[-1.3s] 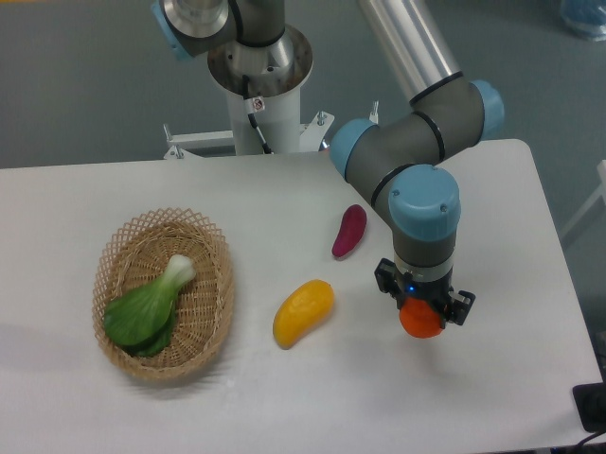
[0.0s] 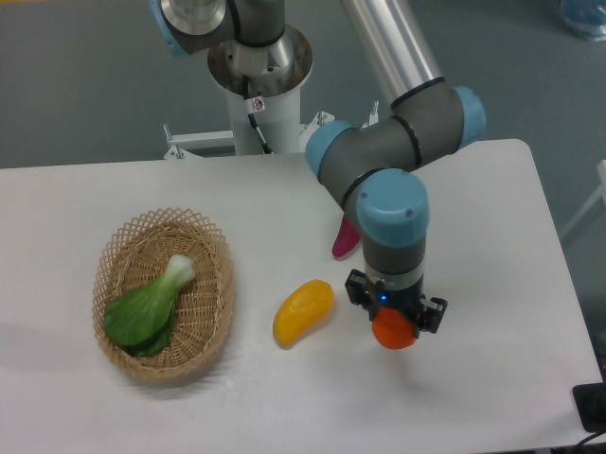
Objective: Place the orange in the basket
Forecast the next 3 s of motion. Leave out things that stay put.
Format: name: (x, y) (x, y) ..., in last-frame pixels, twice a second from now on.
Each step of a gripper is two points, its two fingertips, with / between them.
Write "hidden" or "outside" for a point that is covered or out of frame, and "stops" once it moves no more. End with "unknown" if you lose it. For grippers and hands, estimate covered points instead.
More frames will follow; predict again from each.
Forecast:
orange: (394, 327) (328, 332) (263, 335) (205, 330) (184, 332) (180, 341) (184, 339)
gripper: (407, 331)/(382, 322) (346, 343)/(321, 334) (275, 338)/(252, 327) (208, 334)/(188, 321) (199, 338)/(167, 317) (207, 342)/(165, 315) (301, 318)/(251, 299)

